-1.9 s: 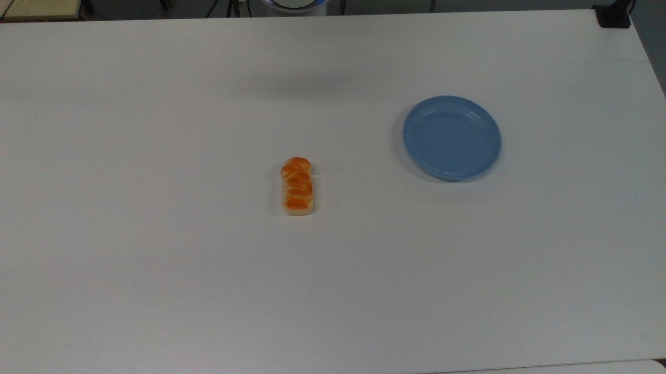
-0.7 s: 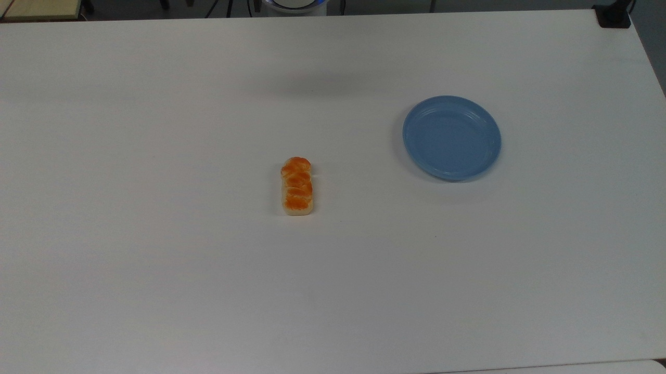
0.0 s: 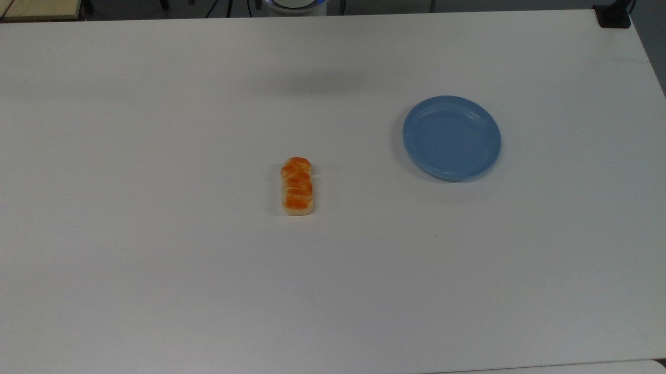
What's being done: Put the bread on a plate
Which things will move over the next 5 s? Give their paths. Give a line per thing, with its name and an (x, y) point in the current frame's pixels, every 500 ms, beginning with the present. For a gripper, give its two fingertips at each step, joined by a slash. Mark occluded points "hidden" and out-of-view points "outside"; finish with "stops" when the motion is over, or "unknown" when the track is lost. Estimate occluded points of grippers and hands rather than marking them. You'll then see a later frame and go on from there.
bread loaf: (298, 186) (298, 186) (298, 186) (298, 186) (298, 186) (298, 186) (297, 186) (295, 183) (299, 157) (339, 106) (391, 70)
gripper: outside/(255, 3) (192, 9)/(252, 14) (185, 83)/(240, 88) (227, 132)/(278, 133) (265, 172)/(313, 176) (273, 179)/(320, 184) (272, 184)/(316, 189) (282, 189)/(309, 192) (274, 157)/(301, 161) (308, 90)/(335, 93) (380, 67)/(406, 68)

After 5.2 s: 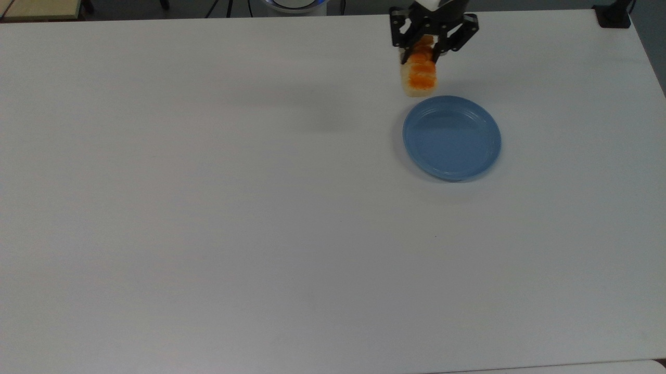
bread loaf: (418, 63) (460, 88) (456, 120) (456, 131) stops
gripper: (404, 62)/(430, 64) (449, 86)/(473, 88) (445, 118)/(467, 121) (446, 129)/(467, 133) (444, 126)/(479, 132) (412, 112)/(454, 123) (320, 52)/(375, 58) outside/(259, 4) (171, 15)/(236, 24) (162, 10)/(228, 19) (163, 25)/(227, 31)

